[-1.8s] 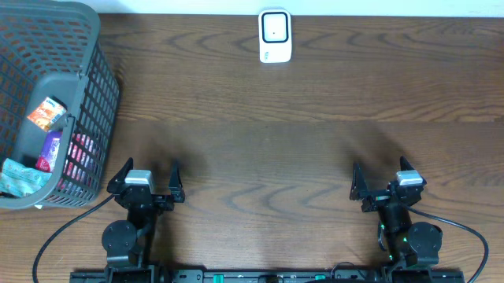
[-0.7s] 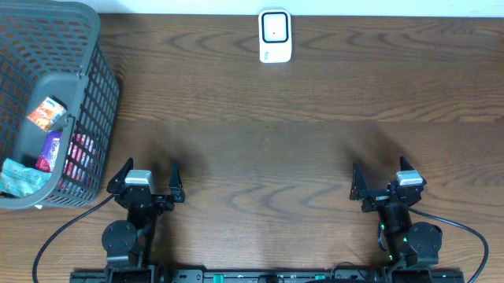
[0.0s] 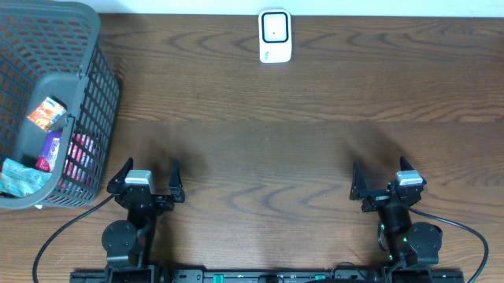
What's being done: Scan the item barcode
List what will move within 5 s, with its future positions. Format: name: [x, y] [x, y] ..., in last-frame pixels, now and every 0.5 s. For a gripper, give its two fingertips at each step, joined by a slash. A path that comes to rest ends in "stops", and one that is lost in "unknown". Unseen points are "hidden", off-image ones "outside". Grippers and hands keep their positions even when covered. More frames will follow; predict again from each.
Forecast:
pink and purple packet: [67, 160] [67, 160] [67, 160] [67, 160] [67, 160] [67, 160] [67, 160] [68, 157] [68, 155] [64, 150] [64, 149]
left gripper: [131, 158]/[176, 160] [177, 162]/[208, 175] [137, 132]/[176, 145] [102, 115]/[130, 128] [66, 98]/[84, 111] [40, 92]/[50, 104] [49, 125]/[60, 135] [50, 130]/[60, 137] [51, 124]/[61, 130] [54, 131]/[64, 135] [55, 131]/[65, 135]

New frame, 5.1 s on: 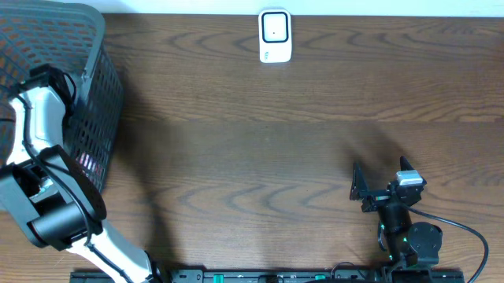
pink and purple packet: [65, 149] [24, 93] [177, 85] [261, 106] [286, 128] stops
teal packet: [27, 180] [27, 180] [27, 180] [27, 180] [27, 180] [27, 180] [27, 180] [27, 180] [27, 174] [26, 136] [117, 142]
left gripper: [55, 130]/[65, 134] [25, 79]/[33, 86] [179, 85]/[187, 91] [261, 102]/[270, 106] [256, 86]/[264, 98] [187, 56]/[194, 80] [113, 99]/[125, 115] [38, 141]/[55, 149] [38, 155]/[49, 159] [23, 125]/[31, 130] [103, 94]/[113, 113]

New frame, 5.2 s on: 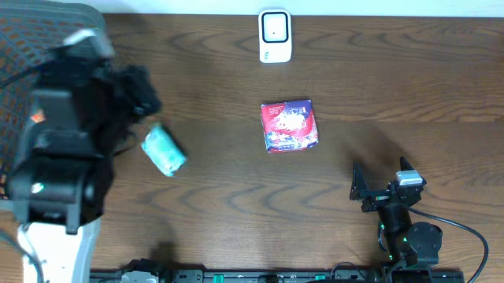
pink and purple packet: [289, 126] [289, 126] [289, 126] [289, 126] [289, 126] [289, 126] [290, 126] [293, 121] [298, 113] [301, 108] [301, 108]
teal packet: [163, 149] [169, 144] [169, 144] [169, 145] [172, 144] [217, 147] [263, 160] [274, 154] [270, 136] [266, 121] [265, 109]
left gripper: [145, 83]/[156, 108] [180, 100]/[197, 111] [178, 119]/[200, 121] [172, 130]/[192, 133] [176, 136]/[184, 137] [217, 138]/[226, 140] [264, 153]/[272, 154] [275, 149]/[284, 151] [271, 132]/[280, 135] [267, 119]/[276, 122] [265, 111]/[273, 114]

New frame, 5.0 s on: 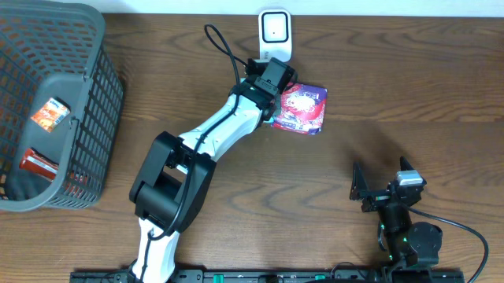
pink and purple packet: [300, 108] [309, 108] stops
teal packet: [264, 108] [276, 121] [279, 124] stops
red-brown snack bar: [53, 172] [53, 172] hidden hidden [53, 172] [53, 172] hidden hidden hidden [28, 175] hidden
left gripper: [264, 110]/[272, 113] [276, 122]/[286, 126] [213, 96]/[228, 105] [100, 45]/[115, 64] [33, 82]/[48, 93] [43, 133]/[59, 140] [38, 154]/[53, 159] [36, 156]/[49, 160] [32, 157]/[45, 162] [30, 156]/[42, 161] [34, 142]/[42, 146]

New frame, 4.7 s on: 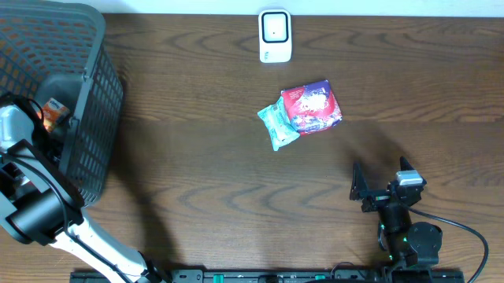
red-brown snack bar: hidden [39, 126] [34, 108] [73, 64] [163, 69] [228, 100] [237, 115] [242, 123] stops
left gripper: [34, 153]/[42, 157] [35, 131]/[42, 137] [28, 105]/[36, 111] [67, 63]/[75, 72] [159, 71]/[169, 77] [226, 100]/[237, 103] [233, 103]/[247, 105] [189, 97]/[205, 102] [66, 79]/[82, 89] [31, 77]/[50, 87] [45, 91]/[66, 100]

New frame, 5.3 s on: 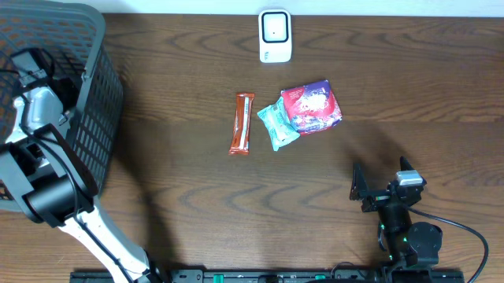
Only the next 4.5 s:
small orange packet: [53, 117] [53, 117] [57, 75] [117, 62] [234, 107] [249, 130] [257, 144] stops
left gripper: [45, 106]/[66, 113] [46, 108]/[65, 114] [47, 70]/[62, 84] [108, 55]/[115, 78] [233, 93]/[231, 116] [256, 92]/[253, 115] [215, 83]/[216, 113] [181, 85]/[186, 116] stops
right gripper: [356, 163]/[402, 156] [356, 163]/[402, 156] [356, 163]/[402, 156] [356, 163]/[402, 156] [356, 163]/[402, 156] [356, 163]/[402, 156] [356, 163]/[402, 156] [355, 163]/[401, 156] [354, 161]/[395, 154] [355, 155]/[386, 150]

